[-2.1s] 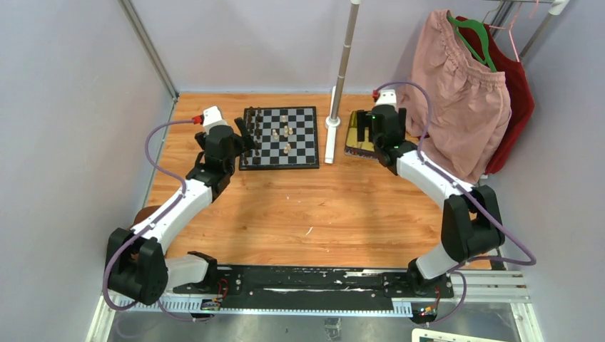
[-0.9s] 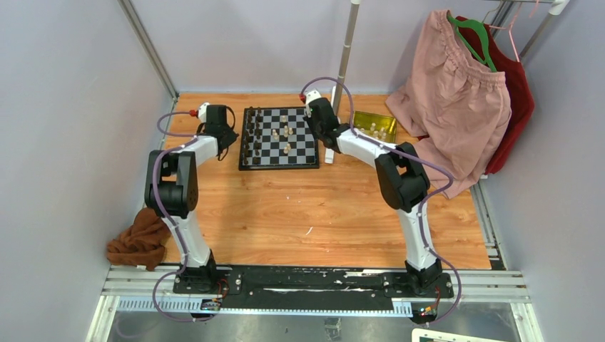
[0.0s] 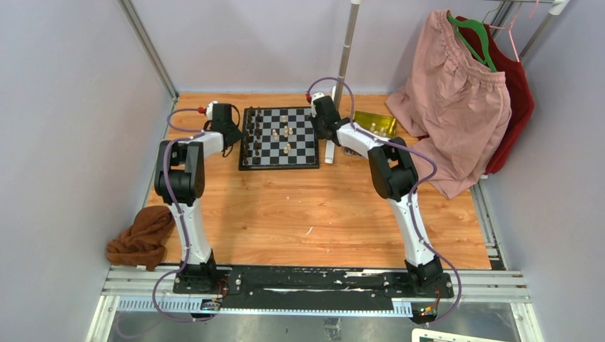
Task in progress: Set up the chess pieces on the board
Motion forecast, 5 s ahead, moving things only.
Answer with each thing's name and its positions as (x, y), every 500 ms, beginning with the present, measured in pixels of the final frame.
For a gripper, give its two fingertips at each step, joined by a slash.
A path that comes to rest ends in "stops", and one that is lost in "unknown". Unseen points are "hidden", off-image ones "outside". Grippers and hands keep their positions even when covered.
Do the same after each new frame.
chessboard: (279, 138) (279, 138) (278, 138) (273, 139) (265, 140) stops
white chess piece: (284, 119) (284, 119) (283, 119) (278, 120) (272, 120) stops
white chess piece: (291, 131) (291, 131) (290, 131) (284, 132) (277, 134) stops
white chess piece: (285, 131) (285, 131) (285, 131) (280, 132) (272, 134) stops
left gripper: (241, 139)/(239, 133) (243, 140)/(241, 134) (242, 145)/(240, 139) (243, 151)/(243, 145) (243, 156)/(242, 149) (237, 154)/(237, 146) (232, 143)/(231, 135) (228, 134)/(227, 126) (224, 132)/(223, 126) (222, 134)/(222, 128) (222, 137)/(223, 131)
right gripper: (313, 121)/(320, 118) (314, 121)/(320, 118) (314, 125)/(320, 122) (308, 134)/(313, 130) (299, 142)/(303, 137) (297, 144)/(301, 138) (292, 131)/(297, 125) (287, 113)/(294, 107) (289, 104)/(295, 99) (287, 97)/(292, 91) (289, 99)/(294, 88)

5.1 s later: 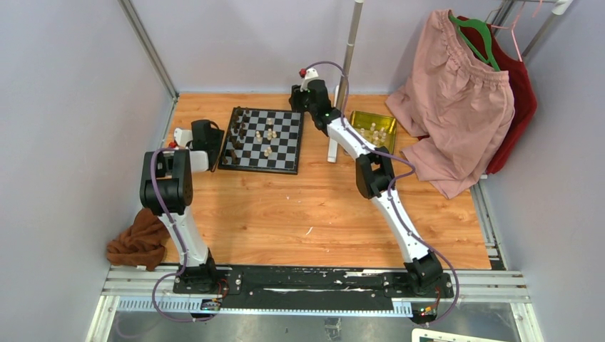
right gripper: (289, 99)/(294, 88) (291, 103)/(296, 91) (291, 107)/(296, 95) (291, 110)/(296, 96) (291, 111)/(296, 97) (298, 121)/(300, 107) (302, 125)/(301, 110) (302, 125)/(302, 111) (303, 129)/(303, 114) (303, 134)/(305, 117) (302, 137)/(306, 121)

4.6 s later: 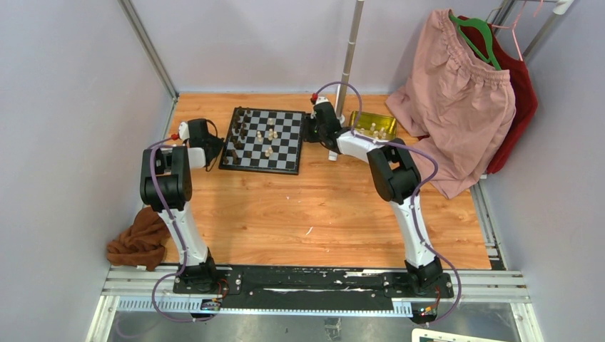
chessboard: (263, 141) (262, 141) (260, 141) (258, 142) (261, 149) (263, 161) (266, 172) (267, 178) (268, 182) (272, 185) (278, 187)
white chess piece: (271, 121) (270, 121) (268, 121) (266, 123) (268, 130) (271, 140) (273, 151) (275, 156) (277, 159) (280, 162) (285, 164)
white chess piece: (275, 134) (274, 134) (273, 135) (271, 136) (273, 144) (276, 155) (277, 166) (278, 173) (279, 176) (284, 178) (291, 179)
white chess piece: (270, 134) (270, 134) (268, 135) (266, 136) (267, 143) (270, 154) (272, 166) (273, 172) (275, 175) (280, 177) (286, 179)
left gripper: (222, 145)/(224, 140) (222, 146)/(223, 140) (220, 147)/(222, 141) (219, 149)/(220, 143) (218, 159)/(220, 152) (221, 172)/(222, 165) (232, 189)/(230, 182) (231, 200)/(229, 193) (224, 203)/(222, 197) stops
right gripper: (303, 135)/(305, 118) (302, 137)/(307, 121) (299, 138)/(305, 128) (296, 140)/(301, 135) (298, 149)/(302, 145) (302, 161)/(305, 156) (304, 173)/(307, 168) (306, 181)/(309, 176) (308, 185)/(310, 180) (313, 186)/(316, 181) (320, 186)/(322, 181)

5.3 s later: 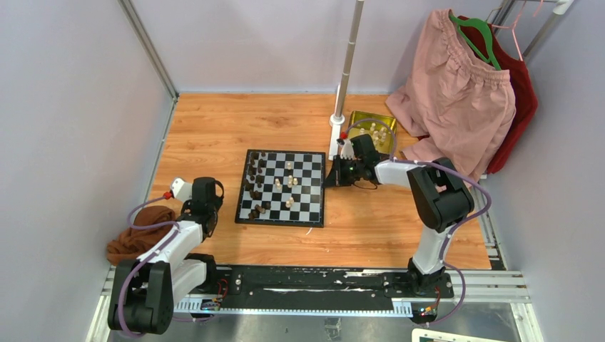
left gripper: (222, 202)/(220, 197) (222, 202)/(220, 197) (225, 195)/(216, 185) (228, 183)/(211, 168) (231, 176)/(207, 157) stops
right gripper: (324, 186)/(326, 180) (324, 186)/(326, 181) (319, 180)/(322, 175) (311, 170)/(317, 166) (297, 165)/(305, 161) (289, 168)/(296, 165) (286, 169)/(293, 167) (286, 170)/(293, 167) (286, 169)/(292, 167) (296, 164)/(301, 162) (305, 160)/(311, 157)

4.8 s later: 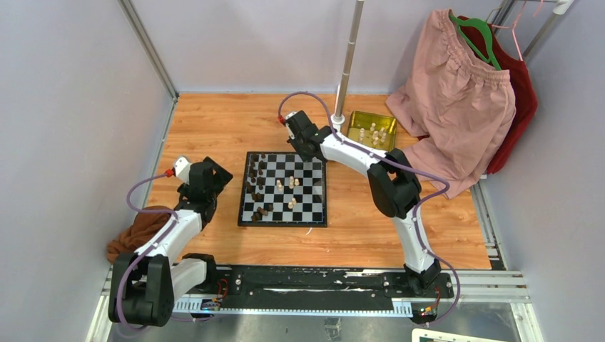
right gripper: (304, 160)/(310, 157) (306, 160)/(312, 157) (307, 160)/(313, 157) (306, 161)/(314, 158) (303, 174)/(311, 171) (299, 183)/(306, 179) (296, 185)/(302, 182) (296, 183)/(301, 180) (300, 178)/(305, 176) (307, 170)/(313, 168) (308, 167)/(314, 164)

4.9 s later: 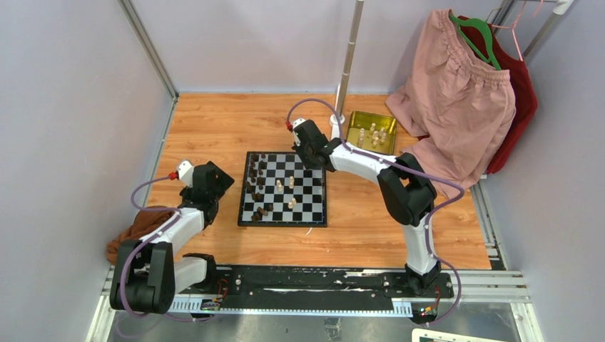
right gripper: (308, 167)/(314, 164) (307, 167)/(315, 164) (301, 172)/(308, 169) (294, 177)/(302, 173) (290, 180)/(298, 176) (290, 181)/(297, 178) (290, 182)/(296, 179) (293, 181)/(299, 178) (298, 178)/(304, 175) (304, 177)/(310, 174) (306, 177)/(312, 174)

